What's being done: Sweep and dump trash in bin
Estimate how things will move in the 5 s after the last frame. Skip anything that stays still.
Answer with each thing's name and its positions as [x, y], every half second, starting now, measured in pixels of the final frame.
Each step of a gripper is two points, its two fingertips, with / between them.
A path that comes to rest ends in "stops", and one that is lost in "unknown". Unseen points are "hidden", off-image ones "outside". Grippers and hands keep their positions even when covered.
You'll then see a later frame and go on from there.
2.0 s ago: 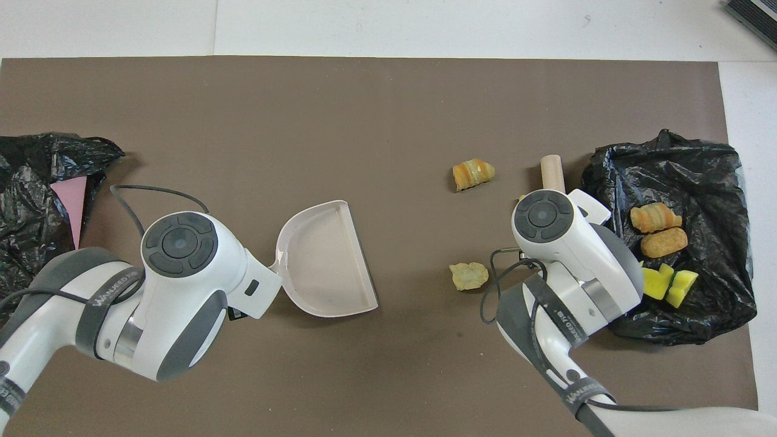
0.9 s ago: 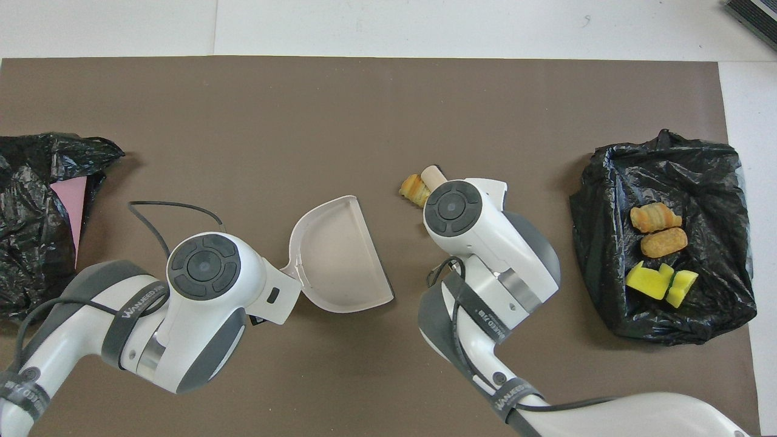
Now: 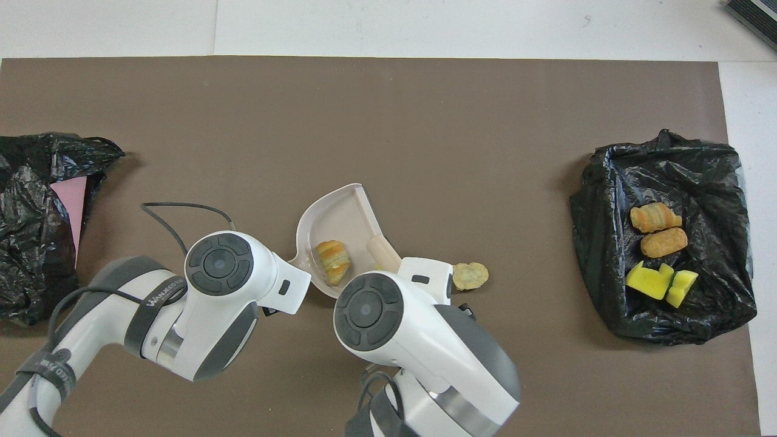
beige dustpan: [333, 246] [336, 255] [342, 263] [342, 263] [339, 260] [315, 236] [259, 209] [183, 191] [88, 186] [23, 201] [5, 206]
beige hand brush: [414, 300] [483, 291] [522, 301] [449, 307] [400, 307] [392, 331] [381, 363] [373, 380] stops
striped croissant piece: [331, 261] [333, 267] [340, 274] [339, 274] [337, 271] [310, 247] [254, 221] [179, 205] [88, 200] [22, 209] hidden
yellow sponge piece: hidden hidden [403, 266] [378, 258] [361, 248] [335, 222] [281, 195] [207, 178] [118, 173] [39, 190] [1, 200]
pale food nugget: [469, 276] [469, 276] [469, 276] [406, 282] [365, 282] [341, 258] [286, 232] [212, 217] [121, 214] [39, 231] [1, 240]
robot's left gripper: [271, 284]/[265, 269] [269, 281]/[266, 266] [273, 283]/[271, 267] [275, 284]/[273, 269] [275, 283]/[273, 267] [252, 260]/[249, 245] [186, 231]/[183, 215] [94, 214]/[91, 196] outside outside outside
robot's right gripper: [452, 336]/[440, 344] [523, 334]/[508, 336] [534, 343]/[520, 341] [461, 360]/[448, 359] [404, 346]/[390, 346] [402, 378]/[387, 378] [388, 423]/[374, 424] [378, 431]/[365, 431] [383, 428]/[370, 429] [392, 423]/[364, 423] [418, 356]/[373, 349]

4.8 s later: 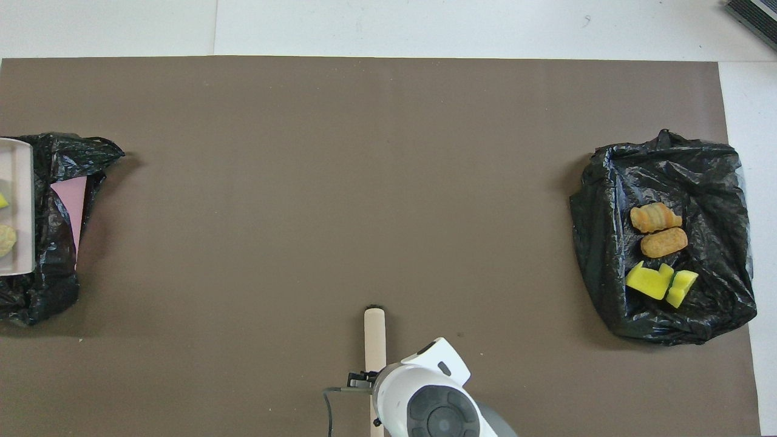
beige dustpan: [5, 206] hidden hidden hidden [45, 215] [150, 189] [248, 174] [329, 173] [351, 177] stops
yellow sponge piece: [1, 200] hidden hidden [0, 218] hidden hidden hidden [0, 218] [0, 218] [0, 218] hidden
robot's left gripper: outside outside outside outside outside [97, 257]/[77, 248] [231, 236]/[211, 234] [332, 228]/[315, 227] [353, 233]/[335, 233] [352, 225]/[305, 225] [264, 177]/[213, 185]
robot's right gripper: [403, 383]/[364, 378] [473, 303]/[419, 291] [598, 241]/[534, 234] [652, 235]/[582, 227] [659, 231]/[588, 223] [687, 224]/[615, 217] [707, 217]/[634, 209] [720, 217]/[647, 209] stops

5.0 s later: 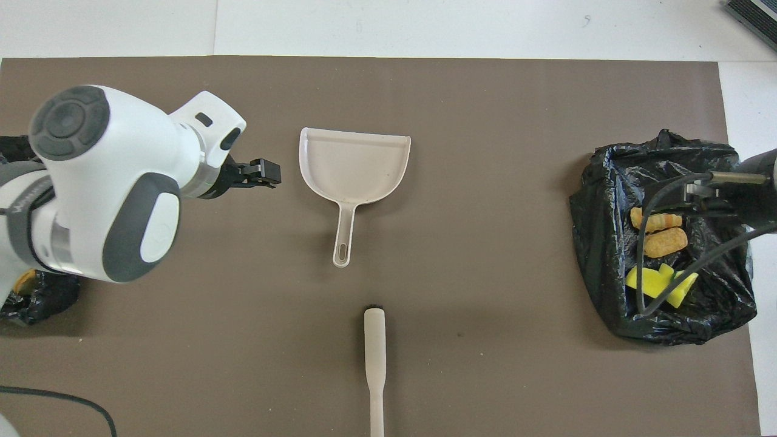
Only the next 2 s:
robot's left gripper: [267, 179]/[217, 186] [170, 163]/[116, 172] [108, 173]/[50, 176] [97, 193]/[36, 194] [83, 203]/[16, 202]

